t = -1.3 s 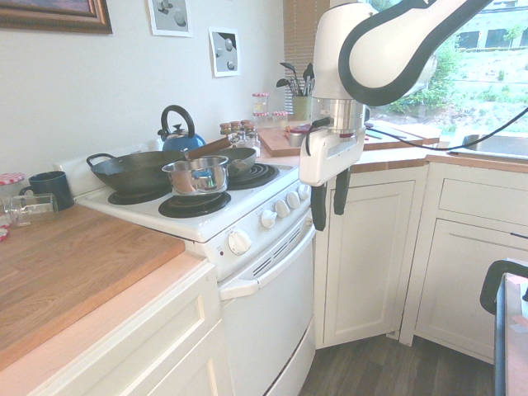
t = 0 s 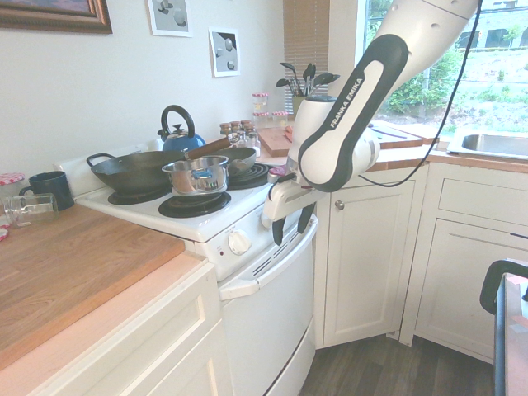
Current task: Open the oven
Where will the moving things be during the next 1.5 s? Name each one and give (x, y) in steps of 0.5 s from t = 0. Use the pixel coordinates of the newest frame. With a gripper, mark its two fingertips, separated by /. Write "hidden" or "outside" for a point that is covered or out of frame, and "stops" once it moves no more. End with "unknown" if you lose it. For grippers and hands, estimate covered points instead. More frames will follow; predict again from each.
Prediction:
robot gripper: (278, 245)/(300, 233) (274, 256)/(295, 243) (280, 264)/(299, 250) (289, 269)/(306, 255)

